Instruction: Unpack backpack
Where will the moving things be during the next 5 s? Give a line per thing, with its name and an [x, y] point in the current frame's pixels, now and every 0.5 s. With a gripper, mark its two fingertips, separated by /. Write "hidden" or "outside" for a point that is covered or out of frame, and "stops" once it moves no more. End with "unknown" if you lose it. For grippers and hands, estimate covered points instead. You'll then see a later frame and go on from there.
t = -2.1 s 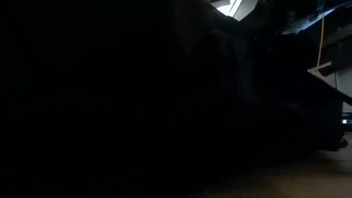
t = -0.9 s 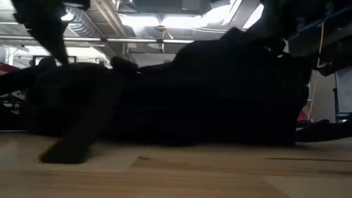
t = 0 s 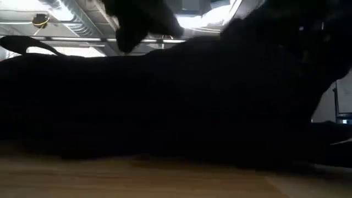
black backpack: [162, 102] [159, 102] [159, 102] [164, 103] [167, 104] [169, 104] [171, 104] [173, 101] [173, 99] [173, 100] [180, 100]
left gripper: [125, 52]/[180, 35] [128, 63]/[179, 55] [129, 65]/[183, 57] [128, 66]/[189, 61] [131, 64]/[185, 59] [135, 61]/[179, 57] [133, 57]/[172, 52] [119, 53]/[157, 46] [121, 47]/[157, 41] [121, 50]/[159, 47] [135, 55]/[171, 49]
right gripper: [253, 41]/[281, 50] [243, 28]/[286, 41] [212, 28]/[286, 36] [225, 23]/[263, 50] [226, 31]/[250, 52] [224, 42]/[240, 51] [225, 45]/[238, 47] [234, 38]/[258, 43] [234, 30]/[269, 44] [223, 30]/[264, 47] [230, 35]/[253, 40]

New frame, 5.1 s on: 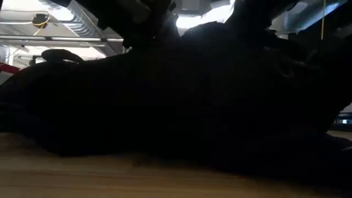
black backpack: [181, 100] [187, 99] [193, 98] [196, 95] [199, 92] stops
left gripper: [137, 56]/[173, 50] [150, 52]/[190, 47] [157, 55]/[202, 44] [165, 54]/[205, 39] [173, 52]/[208, 33] [172, 52]/[206, 30] [157, 44]/[164, 41] [136, 59]/[148, 57] [134, 54]/[155, 59] [146, 50]/[157, 55] [147, 52]/[159, 54]
right gripper: [231, 36]/[250, 38] [231, 34]/[250, 37] [230, 32]/[247, 34] [230, 27]/[250, 29] [231, 22]/[253, 23] stops

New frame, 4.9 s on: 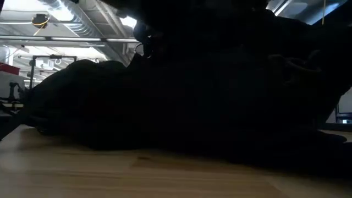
left gripper: [147, 52]/[159, 54] [147, 52]/[159, 54] [147, 52]/[159, 54] [163, 51]/[177, 50] [179, 50]/[195, 47] [179, 55]/[195, 50] [143, 52]/[155, 54] [143, 53]/[155, 54] [136, 51]/[152, 55] [147, 54]/[158, 54] [168, 51]/[179, 49]
right gripper: [231, 21]/[252, 22] [231, 21]/[252, 22] [231, 21]/[252, 22] [231, 21]/[252, 22] [231, 21]/[252, 22] [228, 23]/[246, 24] stops

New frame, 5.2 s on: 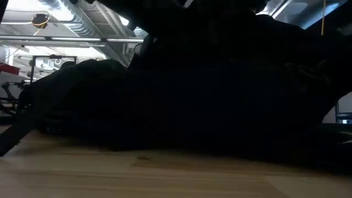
black backpack: [195, 92] [194, 92] [191, 92] [184, 92] [183, 90] [177, 87] [162, 87] [159, 88] stops
left gripper: [176, 50]/[187, 47] [176, 51]/[187, 47] [162, 52]/[173, 50] [149, 54]/[160, 51] [131, 55]/[143, 52] [115, 56]/[128, 53] [111, 58]/[122, 55] [118, 58]/[129, 55] stops
right gripper: [227, 24]/[245, 25] [227, 25]/[245, 26] [225, 26]/[242, 29] [224, 29]/[240, 32] [224, 26]/[241, 29] [225, 20]/[242, 23] [226, 17]/[244, 21] [230, 18]/[255, 29] [234, 20]/[264, 36] [234, 21]/[264, 37] [235, 23]/[265, 38]

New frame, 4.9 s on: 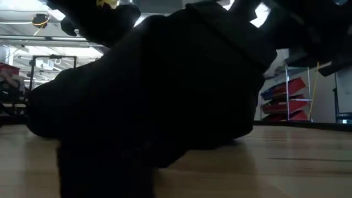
black backpack: [158, 88] [159, 90] [168, 92] [177, 91] [194, 94] [202, 95] [206, 95] [208, 96] [209, 98] [211, 99] [213, 99]
left gripper: [121, 58]/[132, 55] [121, 58]/[132, 55] [121, 58]/[132, 55] [122, 58]/[133, 55] [119, 59]/[130, 56] [118, 58]/[130, 56] [118, 57]/[131, 55] [127, 55]/[139, 53] [133, 57]/[144, 56] [141, 57]/[155, 55] [156, 54]/[174, 51]
right gripper: [234, 22]/[264, 38] [238, 27]/[271, 36] [223, 42]/[266, 38] [251, 29]/[282, 34] outside outside [283, 28]/[305, 30] [305, 35]/[323, 38] [327, 42]/[342, 45] [333, 43]/[348, 46] [330, 43]/[345, 45]

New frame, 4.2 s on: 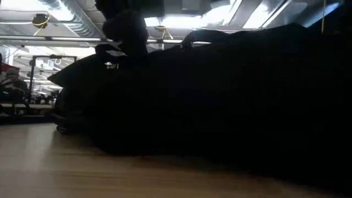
black backpack: [209, 99] [212, 99] [215, 99] [217, 99] [218, 98] [222, 77] [214, 61] [202, 75] [183, 67] [160, 65] [159, 65]
left gripper: [134, 59]/[145, 58] [148, 56]/[164, 53] [163, 52]/[183, 49] [176, 48]/[201, 45] [172, 46]/[207, 42] [178, 18]/[186, 18] [174, 7]/[183, 7] [184, 15]/[209, 12] outside outside outside
right gripper: [335, 44]/[349, 47] [332, 43]/[346, 46] [328, 42]/[344, 45] [324, 41]/[340, 44] [311, 41]/[328, 44] [282, 35]/[298, 37] [266, 21]/[278, 24] [264, 38]/[279, 44] [265, 35]/[289, 52] [281, 24]/[298, 37] [286, 43]/[300, 28]

